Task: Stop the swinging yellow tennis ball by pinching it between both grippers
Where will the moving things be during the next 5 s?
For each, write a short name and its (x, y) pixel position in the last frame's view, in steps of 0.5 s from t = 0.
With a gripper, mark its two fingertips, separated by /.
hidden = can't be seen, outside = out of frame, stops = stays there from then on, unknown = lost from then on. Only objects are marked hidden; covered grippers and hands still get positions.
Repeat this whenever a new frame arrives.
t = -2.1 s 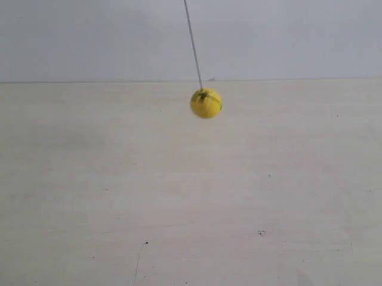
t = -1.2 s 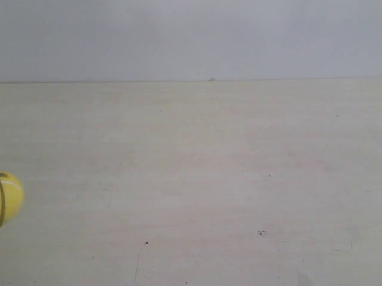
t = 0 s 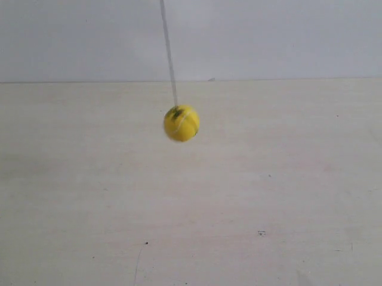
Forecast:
yellow tennis ball: (181, 123) (0, 188) (193, 99) (132, 150) (143, 159) (164, 121) (121, 117) (151, 120) (169, 144) (155, 143) (155, 137)
robot's left gripper: outside outside (35, 70)/(37, 71) (90, 125)/(91, 126) (120, 156)/(121, 158) (119, 141)/(120, 143) (121, 148)/(122, 150) (119, 150)/(120, 152) (134, 149)/(135, 150) (133, 146)/(134, 147) (134, 150)/(135, 152)
robot's right gripper: outside outside (321, 120)/(321, 120) (285, 145)/(285, 145) (282, 145)/(282, 145) (278, 140)/(278, 140) (254, 153)/(254, 153) (240, 164)/(240, 164) (222, 162)/(222, 162) (195, 159)/(195, 159) (191, 142)/(191, 142)

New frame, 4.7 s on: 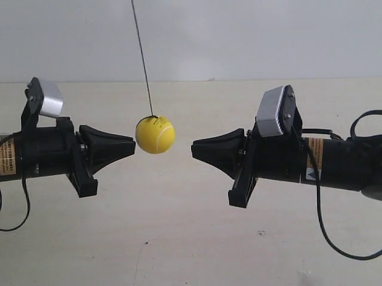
robot's left gripper: (133, 145)/(134, 147) (133, 150)/(134, 152) (127, 142)/(128, 143) (126, 134)/(127, 136) (127, 137)/(129, 139) stops
robot's right gripper: (193, 148)/(193, 148) (191, 142)/(191, 142) (181, 153)/(181, 153) (174, 146)/(174, 146) (165, 144)/(165, 144) (164, 143)/(164, 143) (164, 143)/(164, 143) (166, 139)/(166, 139) stops

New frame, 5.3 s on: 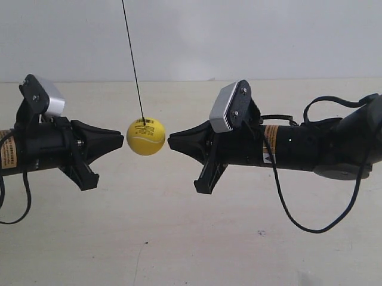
yellow tennis ball: (146, 136) (135, 136) (147, 136) (145, 138) (142, 139) (153, 140) (152, 140) (152, 140) (149, 141) (141, 142) (139, 137)
robot's left gripper: (120, 138)/(121, 140) (76, 109)/(78, 110) outside outside stops
robot's right gripper: (170, 141)/(170, 141) (203, 111)/(203, 111) (256, 88)/(256, 88) (309, 98)/(309, 98) (310, 100)/(310, 100) (361, 83)/(361, 83) outside outside outside outside outside

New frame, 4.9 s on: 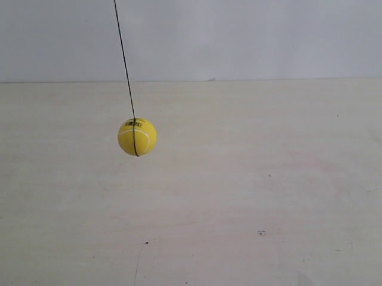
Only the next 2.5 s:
yellow tennis ball: (137, 136) (144, 140) (145, 140) (144, 140) (139, 143) (144, 142)

